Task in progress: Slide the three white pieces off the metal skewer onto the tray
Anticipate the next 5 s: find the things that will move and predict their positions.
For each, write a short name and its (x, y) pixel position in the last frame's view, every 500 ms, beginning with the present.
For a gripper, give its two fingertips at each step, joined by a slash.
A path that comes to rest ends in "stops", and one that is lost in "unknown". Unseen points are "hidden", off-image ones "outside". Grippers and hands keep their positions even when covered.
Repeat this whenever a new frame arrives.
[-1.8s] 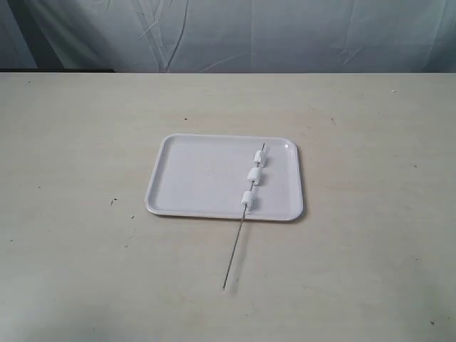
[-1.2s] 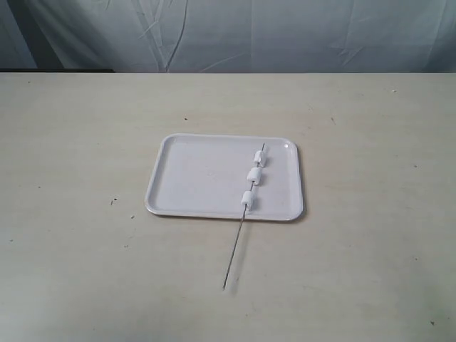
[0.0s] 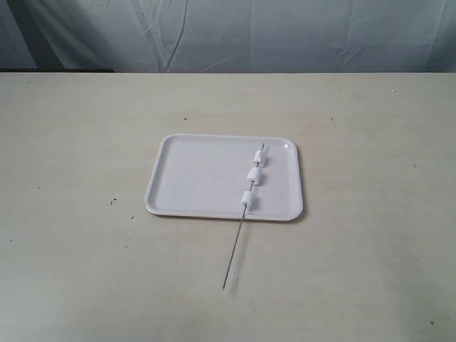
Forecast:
metal skewer: (244, 217) (244, 217) (244, 217) (244, 217) (244, 217) (244, 217) (244, 217) (236, 217) (211, 186) (199, 213) (214, 206)
white marshmallow piece: (260, 158) (260, 158) (260, 158) (260, 158) (260, 158) (260, 158) (260, 158) (260, 159) (246, 123) (245, 139) (243, 116)
white marshmallow piece: (254, 175) (254, 175) (254, 175) (254, 175) (254, 175) (254, 175) (254, 175) (254, 175) (238, 137) (234, 156) (236, 140)
white marshmallow piece: (247, 199) (247, 199) (247, 199) (247, 199) (247, 199) hidden hidden (243, 191) (229, 152) (224, 172) (229, 160)
robot's left gripper: outside (9, 149)/(9, 149) (116, 187)/(120, 186) (172, 192)/(188, 189) (213, 228)/(232, 224) (223, 236)/(245, 236) (236, 242)/(257, 241) (243, 260)/(244, 261) (202, 177)/(204, 177) (199, 238)/(200, 238) (219, 239)/(219, 238)
robot's right gripper: outside outside outside (428, 96)/(428, 96) (379, 132)/(379, 132) (379, 129)/(379, 129) (379, 129)/(379, 129) (379, 129)/(379, 129) (377, 107)/(377, 107) (339, 105)/(339, 105) (277, 121)/(285, 133)

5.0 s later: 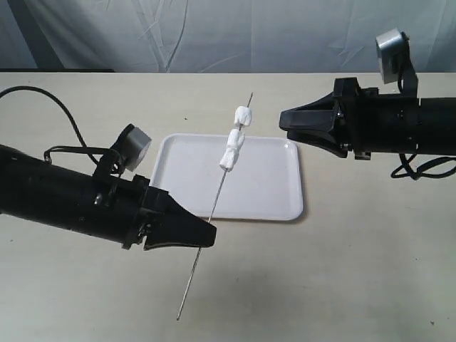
metal skewer: (214, 206) (213, 207) (215, 204) (216, 203) (216, 203) (216, 203) (216, 201) (214, 192) (212, 183) (209, 176) (211, 170)
white marshmallow piece: (243, 116) (234, 115) (235, 110) (237, 108) (237, 108) (247, 85) (253, 81) (242, 150) (234, 200) stops
white marshmallow piece: (236, 140) (229, 138) (230, 133) (232, 131) (232, 131) (233, 133) (233, 133) (228, 128) (222, 124) (218, 120) (220, 112)
white marshmallow piece: (229, 160) (224, 158) (226, 153) (227, 152) (227, 152) (228, 152) (227, 151) (224, 145) (219, 141) (215, 136) (217, 129)
robot's left gripper: (219, 239)/(219, 238) (221, 237)/(222, 237) (224, 233)/(225, 233) (226, 234)/(226, 233) (226, 234)/(226, 233) (225, 224)/(226, 223) (219, 230)/(219, 229) (212, 230)/(213, 229) (219, 209)/(220, 208) (219, 198)/(219, 197) (220, 193)/(221, 192)
robot's right gripper: (277, 121)/(285, 133) (260, 137)/(267, 147) (242, 118)/(250, 127) (239, 110)/(247, 120) (233, 112)/(237, 116) (236, 103)/(240, 107) (250, 75)/(256, 79) (235, 108)/(247, 117) (217, 101)/(229, 109) (218, 100)/(230, 108) (216, 94)/(232, 105)

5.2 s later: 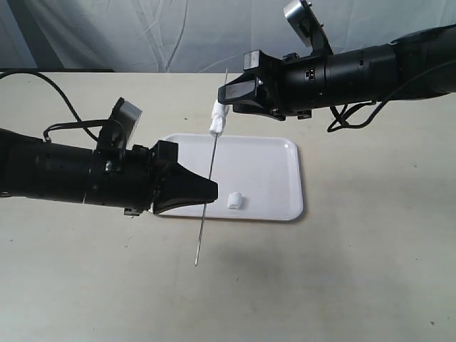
metal skewer: (212, 167) (216, 156) (213, 156) (215, 156) (216, 158) (211, 212) (195, 247) (189, 221) (188, 188) (190, 189) (194, 178)
white marshmallow piece: (220, 109) (225, 98) (220, 100) (223, 98) (228, 91) (248, 82) (250, 150) (240, 175) (230, 182) stops
white marshmallow piece: (217, 125) (222, 115) (217, 117) (219, 116) (223, 117) (228, 165) (212, 203) (202, 181) (195, 150) (197, 150) (199, 142)
robot's left gripper: (220, 193)/(221, 192) (227, 182)/(227, 182) (222, 182)/(223, 181) (224, 182)/(224, 181) (225, 182)/(225, 181) (225, 218)/(225, 217) (193, 287)/(194, 286) (196, 230)/(197, 229) (193, 210)/(194, 210) (196, 210)/(197, 210) (202, 199)/(203, 199)
robot's right gripper: (217, 95)/(232, 105) (213, 96)/(228, 106) (215, 96)/(230, 106) (220, 99)/(226, 103) (229, 97)/(230, 98) (256, 82)/(257, 82) (254, 158)/(254, 158) (220, 153)/(233, 161) (203, 134)/(214, 146) (198, 130)/(208, 143) (189, 136)/(199, 148)

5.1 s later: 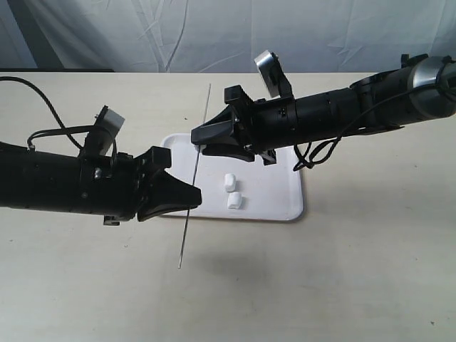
metal skewer: (195, 176) (192, 176) (191, 176) (192, 173) (195, 179) (191, 181) (192, 181) (194, 182) (193, 184) (213, 236) (191, 261)
white marshmallow piece: (199, 141) (197, 142) (195, 141) (192, 136) (195, 138) (190, 141) (192, 141) (193, 139) (193, 134) (204, 125) (219, 134)
robot's left gripper: (202, 199)/(203, 199) (197, 198)/(198, 198) (199, 199)/(200, 198) (204, 197)/(204, 196) (205, 203)/(206, 202) (202, 204)/(203, 203) (205, 205)/(206, 204) (206, 205)/(206, 204) (207, 207)/(208, 206) (232, 260)/(233, 259) (207, 307)/(208, 307)
robot's right gripper: (189, 136)/(199, 148) (193, 142)/(204, 153) (194, 142)/(203, 151) (195, 135)/(195, 136) (199, 133)/(200, 135) (189, 134)/(198, 143) (188, 138)/(196, 147) (191, 144)/(193, 145) (194, 136)/(195, 137) (206, 131)/(207, 132) (218, 132)/(219, 133)

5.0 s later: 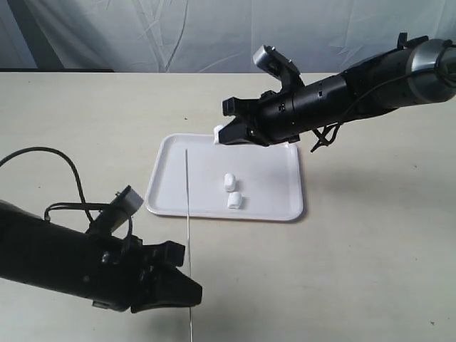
metal skewer: (189, 262) (166, 222) (124, 169) (83, 115) (70, 146) (114, 149) (151, 152) (157, 167) (164, 182) stops
white marshmallow piece: (219, 135) (215, 174) (216, 176) stops
robot's left gripper: (205, 302)/(206, 301) (187, 275)/(188, 274) (138, 182)/(139, 182) (112, 162)/(113, 162) (42, 201)/(43, 201) (127, 194)/(128, 194) (176, 201)/(177, 200) (157, 200)/(166, 197) (130, 153)/(130, 153) (37, 105)/(37, 105) outside
robot's right gripper: (219, 137)/(221, 138) (206, 144)/(225, 150) (257, 116)/(279, 111) (383, 82)/(417, 75) outside outside outside (452, 97)/outside (437, 107)/outside (434, 109)/outside (434, 109)/outside

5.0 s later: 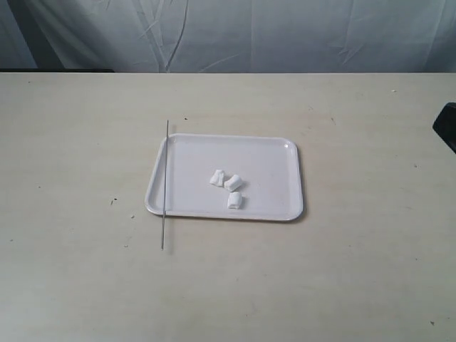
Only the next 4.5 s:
robot's right gripper: (434, 109)/outside outside outside outside outside outside outside outside outside outside

